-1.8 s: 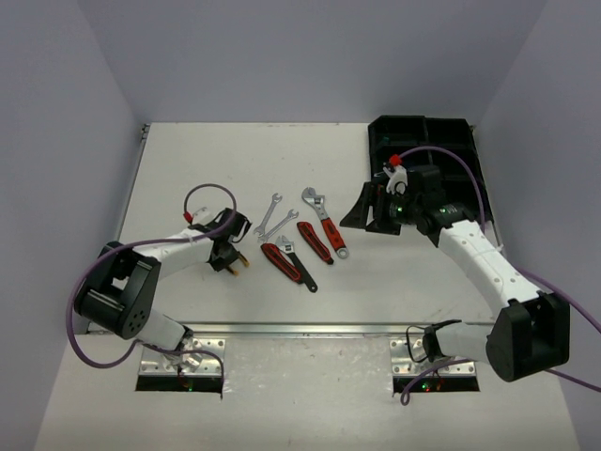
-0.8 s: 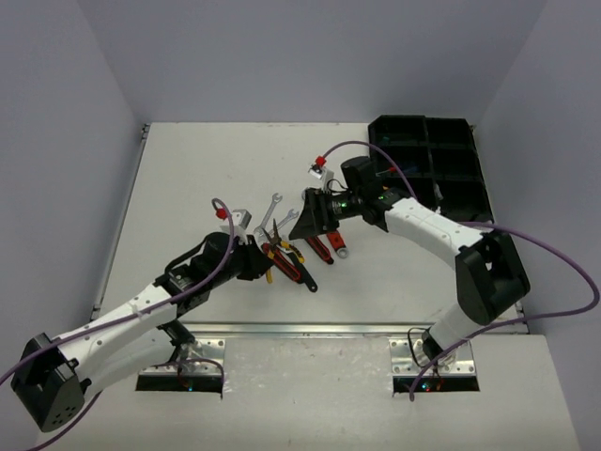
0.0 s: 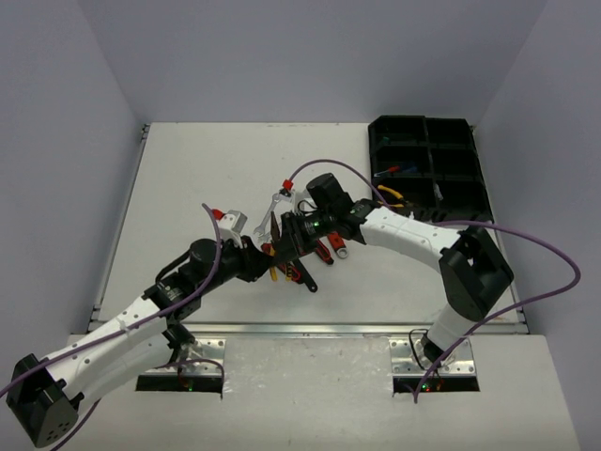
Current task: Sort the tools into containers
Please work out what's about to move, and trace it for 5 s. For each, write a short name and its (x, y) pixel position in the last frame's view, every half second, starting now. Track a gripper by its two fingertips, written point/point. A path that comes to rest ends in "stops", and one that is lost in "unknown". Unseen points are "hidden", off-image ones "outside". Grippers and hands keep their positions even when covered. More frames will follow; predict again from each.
yellow-handled pliers: (278, 249) (275, 245) (279, 245) (366, 203) (401, 194) (396, 194) stops
robot's left gripper: (274, 258)/(275, 258) (271, 254)/(272, 254) (263, 251)/(275, 254) (215, 223)/(247, 219) (201, 230)/(234, 226) (199, 231)/(232, 226) (200, 231)/(232, 227) (238, 245)/(271, 243) (258, 236)/(290, 233) (256, 255)/(281, 246) (262, 262)/(281, 254)
robot's right gripper: (273, 264)/(276, 264) (270, 265)/(280, 264) (276, 265)/(278, 265) (343, 220)/(345, 221) (392, 198)/(393, 201) (393, 190)/(393, 195) (392, 170)/(395, 192) (341, 185)/(365, 195) (360, 250)/(386, 250) (360, 259)/(386, 258) (355, 259)/(378, 258)

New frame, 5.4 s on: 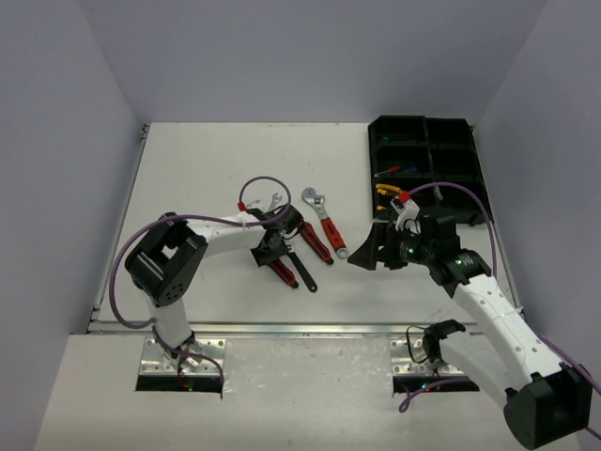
red and black utility knife: (279, 268) (292, 268) (308, 273) (333, 237) (389, 176) (439, 133) (444, 138) stops
robot's left gripper: (266, 261)/(275, 258) (283, 248)/(292, 245) (302, 252)/(311, 250) (262, 228)/(294, 220) (212, 229)/(249, 224) (213, 237)/(250, 236) (216, 238)/(253, 238) (217, 238)/(253, 238) (222, 241)/(258, 239) (269, 246)/(301, 238) (292, 237)/(320, 231)
robot's right gripper: (349, 259)/(370, 257) (323, 275)/(336, 271) (300, 274)/(304, 273) (311, 254)/(314, 254) (400, 157)/(402, 159) (439, 133)/(442, 136) (441, 128)/(444, 130) (429, 126)/(450, 142) (408, 116)/(433, 131) (365, 197)/(397, 201) (374, 231)/(405, 232)

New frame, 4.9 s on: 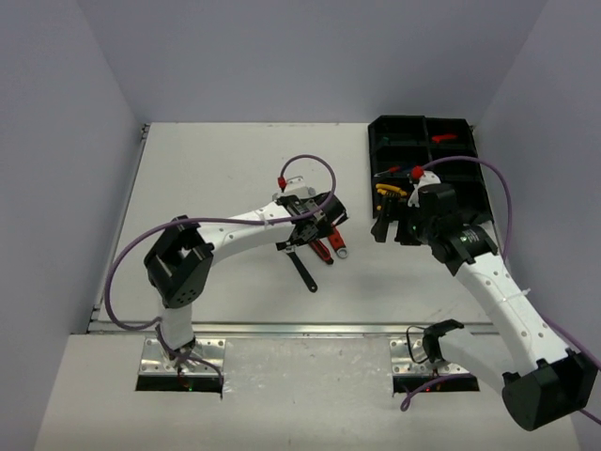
red and black utility knife: (315, 242) (315, 243) (314, 245) (311, 254) (329, 256) (377, 197) (431, 141) (440, 135) (448, 139) stops
robot's left gripper: (286, 238)/(316, 231) (294, 236)/(318, 231) (304, 233)/(312, 231) (304, 236)/(314, 234) (326, 234)/(335, 233) (260, 214)/(294, 209) (214, 238)/(250, 239) (227, 241)/(262, 248) (228, 240)/(263, 247) (224, 239)/(260, 245) (212, 239)/(248, 239)
robot's right gripper: (374, 230)/(405, 232) (370, 236)/(401, 237) (365, 240)/(394, 240) (339, 249)/(359, 250) (318, 262)/(319, 262) (358, 212)/(361, 214) (432, 129)/(435, 132) (437, 130)/(440, 132) (435, 126)/(453, 140) (415, 100)/(441, 115) (335, 206)/(366, 204)

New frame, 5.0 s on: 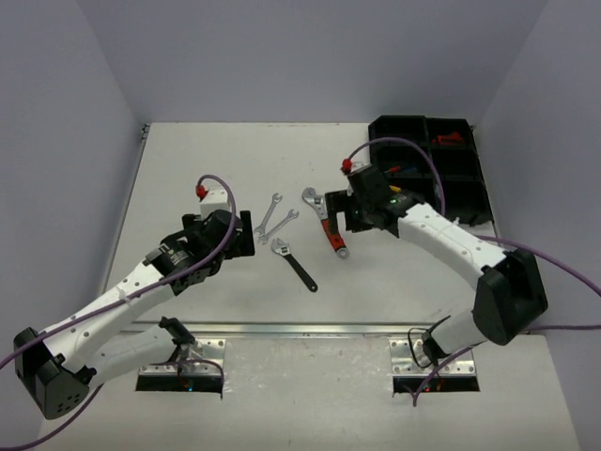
small silver open-end wrench: (279, 226) (279, 226) hidden hidden (279, 226) (279, 226) (279, 226) (279, 226) (279, 226) (276, 227) (267, 232)
robot's left gripper: (210, 238)/(246, 238) (202, 236)/(239, 233) (204, 236)/(240, 234) (206, 235)/(242, 234) (215, 233)/(251, 228) (230, 218)/(263, 211) (202, 215)/(237, 206) (192, 229)/(228, 224) stops
robot's right gripper: (330, 228)/(360, 223) (291, 275)/(311, 262) (279, 273)/(296, 261) (281, 268)/(300, 255) (280, 242)/(305, 229) (299, 225)/(329, 215) (279, 212)/(309, 213) (270, 220)/(298, 224) (285, 221)/(295, 224) (278, 219)/(281, 220) (270, 224)/(270, 224)

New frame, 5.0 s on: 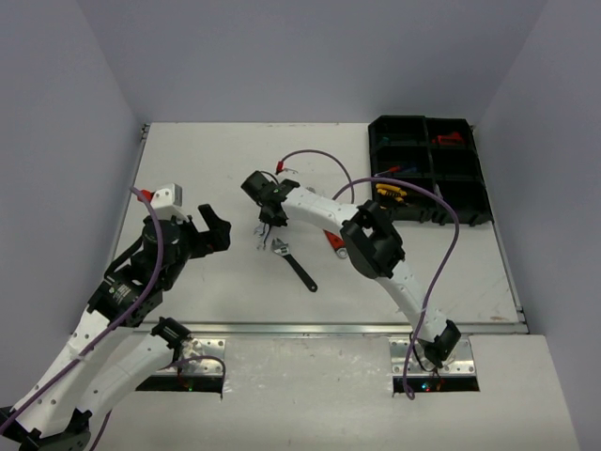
small silver open-end wrench: (268, 229) (254, 266) (251, 286) (251, 286) (248, 288) (249, 288) (259, 291) (264, 292) (274, 289) (311, 255) (403, 215)
robot's left gripper: (195, 228)/(230, 224) (192, 227)/(227, 223) (192, 227)/(227, 223) (178, 229)/(213, 220) (162, 233)/(195, 221) stops
robot's right gripper: (272, 222)/(273, 222) (255, 252)/(256, 252) (244, 278)/(254, 275) (249, 285)/(256, 282) (244, 288)/(252, 285) (249, 287)/(252, 286) (259, 291)/(260, 291) (264, 291)/(266, 290) (274, 289)/(275, 288) (296, 257)/(297, 256) (403, 202)/(405, 202)

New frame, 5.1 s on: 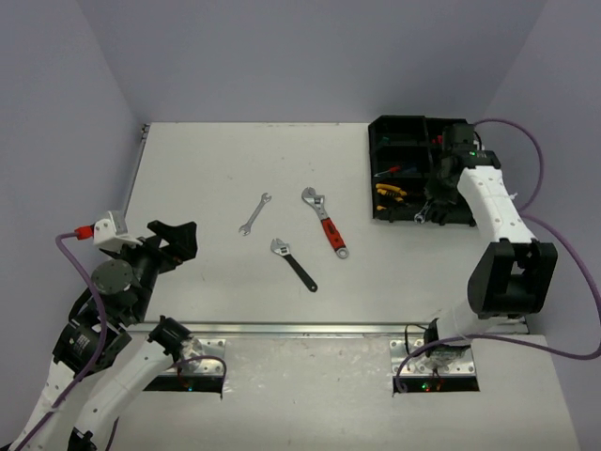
small silver open-end wrench: (430, 204) (444, 178) (443, 158) (446, 159) (450, 168) (452, 171) stops
robot's left gripper: (163, 232)/(196, 222) (165, 231)/(199, 222) (167, 231)/(200, 222) (167, 230)/(200, 222) (176, 228)/(210, 220) (225, 229)/(258, 228) (244, 200)/(272, 201) (245, 208)/(265, 212) (253, 212)/(258, 213) (253, 217)/(253, 218) (257, 217)/(258, 217)
robot's right gripper: (431, 199)/(433, 200) (445, 174)/(446, 174) (445, 156)/(446, 157) (450, 157)/(451, 158) (438, 141)/(458, 158) (361, 161)/(392, 168) (359, 233)/(385, 234) (356, 242)/(381, 240) (357, 243)/(381, 240) (357, 243)/(381, 239) (336, 244)/(354, 245)

